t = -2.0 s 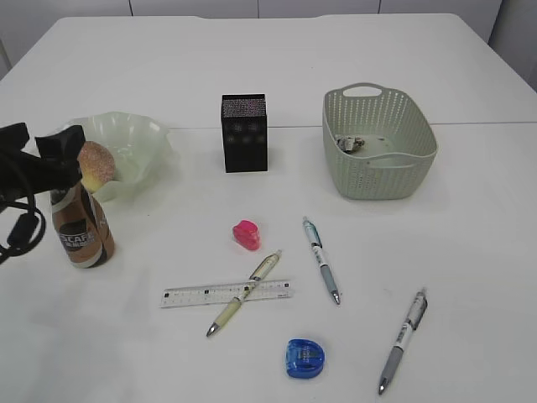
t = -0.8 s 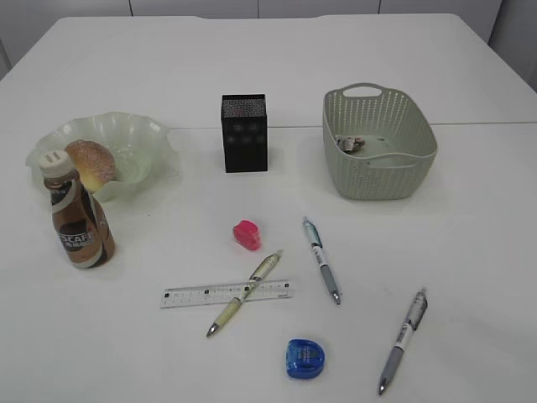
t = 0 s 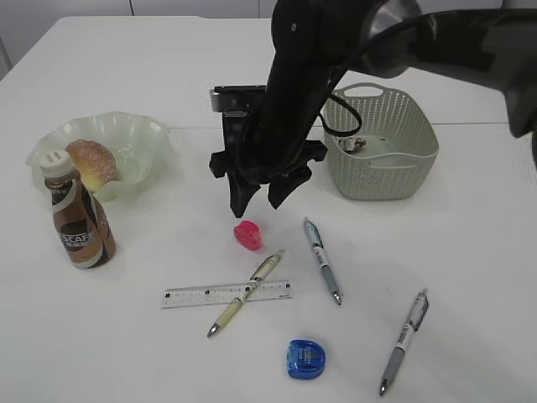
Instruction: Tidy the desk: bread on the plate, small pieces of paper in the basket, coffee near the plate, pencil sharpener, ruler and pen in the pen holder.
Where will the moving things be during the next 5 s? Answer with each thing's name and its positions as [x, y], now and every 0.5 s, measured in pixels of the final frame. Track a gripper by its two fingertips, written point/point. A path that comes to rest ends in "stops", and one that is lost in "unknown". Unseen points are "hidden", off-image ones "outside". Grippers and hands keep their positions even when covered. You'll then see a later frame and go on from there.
pink pencil sharpener: [247, 235] [247, 235] [247, 235] [249, 236] [250, 237] [246, 228] [226, 189] [249, 141] [246, 90] [240, 53] [238, 46]
robot's right gripper: [242, 207]/[272, 201] [242, 224]/[268, 212] [239, 224]/[264, 211] [240, 238]/[264, 225] [244, 241]/[262, 231] [250, 233]/[258, 229] [221, 187]/[230, 185] [250, 137]/[260, 135] [239, 88]/[249, 85] [246, 57]/[256, 52] [242, 52]/[252, 49]

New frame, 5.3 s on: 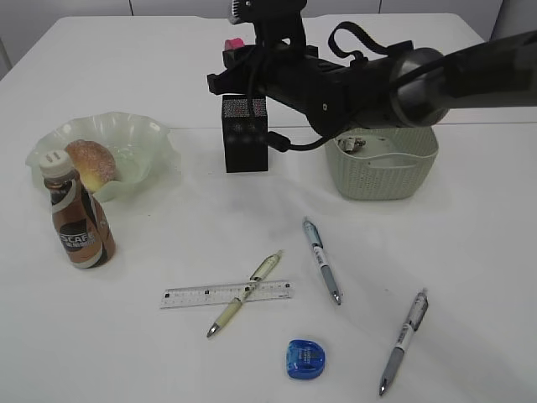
pink pencil sharpener: [235, 49] [257, 71] [252, 81] [250, 81] hidden hidden hidden hidden hidden hidden hidden
robot's right gripper: [240, 59]/[249, 56] [258, 81]/[267, 78] [254, 85]/[262, 83] [249, 90]/[265, 86] [248, 88]/[268, 82] [264, 29]/[290, 26] [309, 89]/[341, 94] [282, 228]/[317, 228] [313, 312]/[352, 313] [296, 339]/[353, 341] [287, 335]/[341, 338]

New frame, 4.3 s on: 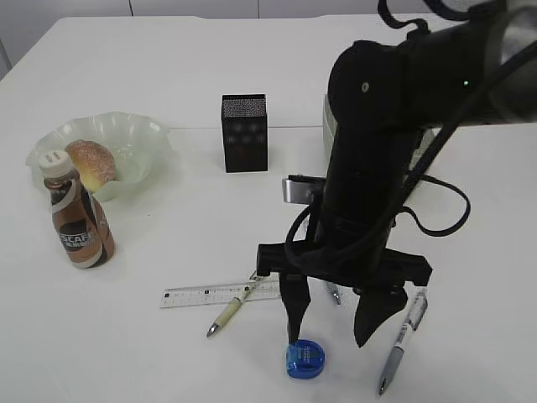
robot's right gripper: [297, 332]/[352, 335] [291, 339]/[346, 342] [286, 343]/[340, 346] [283, 342]/[336, 345] [280, 338]/[332, 342] [271, 340]/[322, 343] [275, 336]/[326, 337] [278, 346]/[328, 346] [282, 359]/[333, 358] stops

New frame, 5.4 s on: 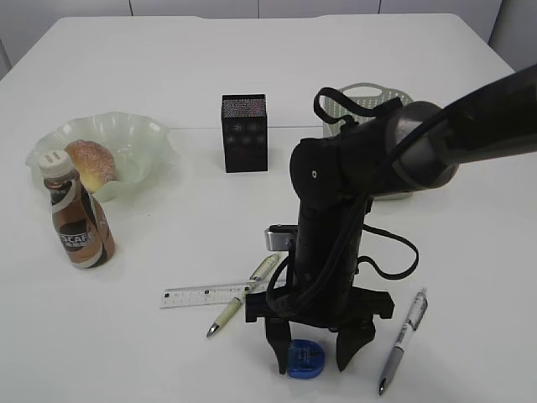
blue pencil sharpener: [305, 359] [311, 357] [300, 326] [304, 221] hidden [274, 83] [255, 68] [244, 67] [245, 72] [247, 76] [247, 77]
robot's right gripper: [285, 364]/[335, 362] [295, 365]/[326, 364] [285, 334]/[314, 330] [291, 232]/[317, 224] [277, 143]/[301, 132] [275, 92]/[297, 82] [247, 77]/[267, 69] [239, 79]/[258, 71] [248, 81]/[266, 74] [248, 88]/[265, 82] [246, 88]/[265, 80]

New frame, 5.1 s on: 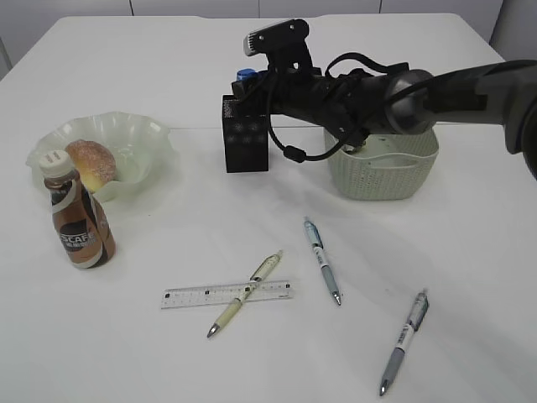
robot's left gripper: outside outside outside outside outside outside outside [62, 217]/[72, 262] [166, 226]/[171, 265] [186, 248]/[193, 285] [185, 219]/[187, 255]
robot's right gripper: [246, 88]/[265, 80] [242, 84]/[264, 74] [248, 81]/[270, 72] [306, 43]/[333, 35] [316, 122]/[345, 117] [304, 138]/[335, 135] [310, 103]/[343, 102] [431, 105]/[468, 106] [465, 160]/[502, 157] stops

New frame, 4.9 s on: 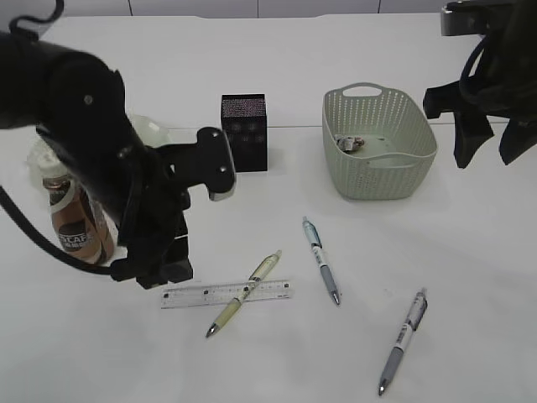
robot's left gripper: [179, 239]/[183, 276] [199, 210]/[196, 242] [206, 231]/[203, 262] [205, 236]/[204, 266] [200, 260]/[197, 290] [205, 264]/[204, 294] [205, 279]/[204, 308] [205, 284]/[204, 313] [206, 284]/[206, 312] [209, 291]/[209, 307] [214, 293]/[215, 310]

